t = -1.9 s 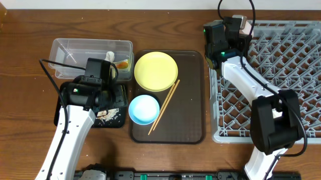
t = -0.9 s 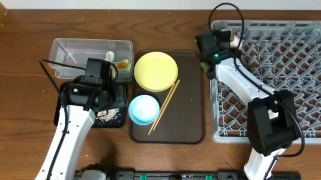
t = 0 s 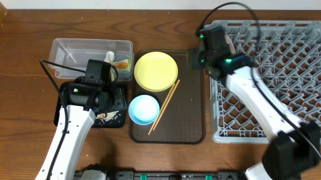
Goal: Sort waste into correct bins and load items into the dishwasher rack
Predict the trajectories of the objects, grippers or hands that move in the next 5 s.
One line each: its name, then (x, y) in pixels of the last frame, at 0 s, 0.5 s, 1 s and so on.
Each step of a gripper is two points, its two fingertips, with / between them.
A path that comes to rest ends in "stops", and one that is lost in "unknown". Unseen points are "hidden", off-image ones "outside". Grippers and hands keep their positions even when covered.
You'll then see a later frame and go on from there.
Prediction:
yellow plate: (156, 71) (156, 71) (155, 75) (167, 56) (237, 23) (261, 33) (277, 43) (268, 46) stops
light blue bowl: (144, 109) (144, 109) (144, 109) (144, 109) (144, 109) (144, 109) (144, 109) (144, 109) (144, 109) (147, 105) (153, 99)
robot's left gripper: (106, 105)/(122, 102) (105, 105)/(121, 102) (105, 105)/(121, 102) (105, 105)/(121, 102) (105, 105)/(121, 102) (105, 105)/(121, 102) (105, 105)/(121, 102) (105, 106)/(121, 102) (105, 106)/(121, 102) (94, 109)/(111, 104) (91, 109)/(108, 103)
robot's right gripper: (186, 57)/(200, 55) (172, 72)/(181, 70) (176, 71)/(176, 71) (192, 48)/(192, 48) (268, 20)/(268, 20) (309, 28)/(309, 28) (303, 35)/(303, 35) (286, 35)/(301, 35) (215, 56)/(231, 52) (165, 91)/(177, 86) (158, 104)/(161, 103)

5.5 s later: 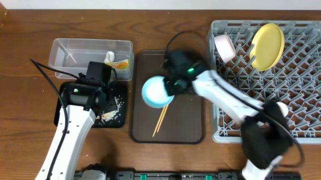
light blue bowl: (158, 92) (222, 66) (261, 54) (261, 63) (255, 69) (248, 74) (241, 78) stops
wooden chopstick: (168, 105) (168, 105) (168, 105) (168, 105) (168, 105) (168, 105) (168, 105) (168, 105) (168, 105) (174, 108) (179, 110)
robot's right gripper: (172, 86)/(172, 86) (247, 50)/(247, 50) (276, 53)/(276, 53) (270, 59)/(270, 59) (263, 67)/(263, 67) (233, 80)/(246, 79) (215, 70)/(238, 70) (174, 91)/(192, 89) (169, 100)/(185, 100) (174, 103)/(188, 103) (181, 103)/(183, 103)

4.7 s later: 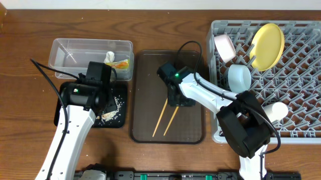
wooden chopstick: (177, 109) (181, 111) (181, 111) (217, 97) (225, 94) (219, 96) hidden hidden hidden (221, 105) (221, 105)
wooden chopstick: (164, 110) (164, 110) (164, 110) (164, 110) (164, 110) (164, 110) (166, 110) (171, 110) (177, 110) (187, 109) (203, 107)
robot's right gripper: (178, 103)/(186, 103) (182, 103)/(182, 103) (182, 102)/(182, 102) (218, 83)/(218, 83) (224, 84)/(226, 84) (216, 80)/(225, 79) (172, 81)/(184, 78) (161, 104)/(172, 103) (173, 107)/(173, 107) (190, 93)/(190, 93) (232, 88)/(232, 88)

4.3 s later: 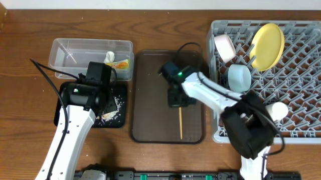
wooden chopstick: (180, 110) (196, 108) (213, 106) (222, 105) stops
robot's left gripper: (90, 110)/(107, 105) (90, 110)/(107, 105) (90, 110)/(107, 105) (91, 110)/(110, 103) (105, 99)/(127, 96) (103, 110)/(124, 108) (94, 113)/(120, 115) stops
robot's right gripper: (181, 104)/(181, 104) (220, 85)/(220, 85) (228, 91)/(231, 91) (222, 85)/(234, 85) (225, 72)/(245, 73) (230, 81)/(255, 83) (237, 109)/(266, 112) (237, 126)/(265, 130) (239, 116)/(269, 117) (240, 102)/(271, 100) (231, 103)/(259, 101)

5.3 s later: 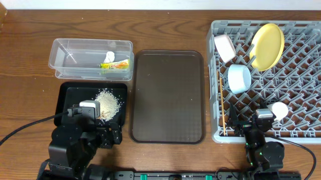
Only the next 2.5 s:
robot's left gripper: (94, 114)/(121, 115) (94, 114)/(121, 115) (92, 115)/(118, 115) (93, 108)/(117, 106) (95, 103)/(118, 102) (94, 103)/(117, 102)

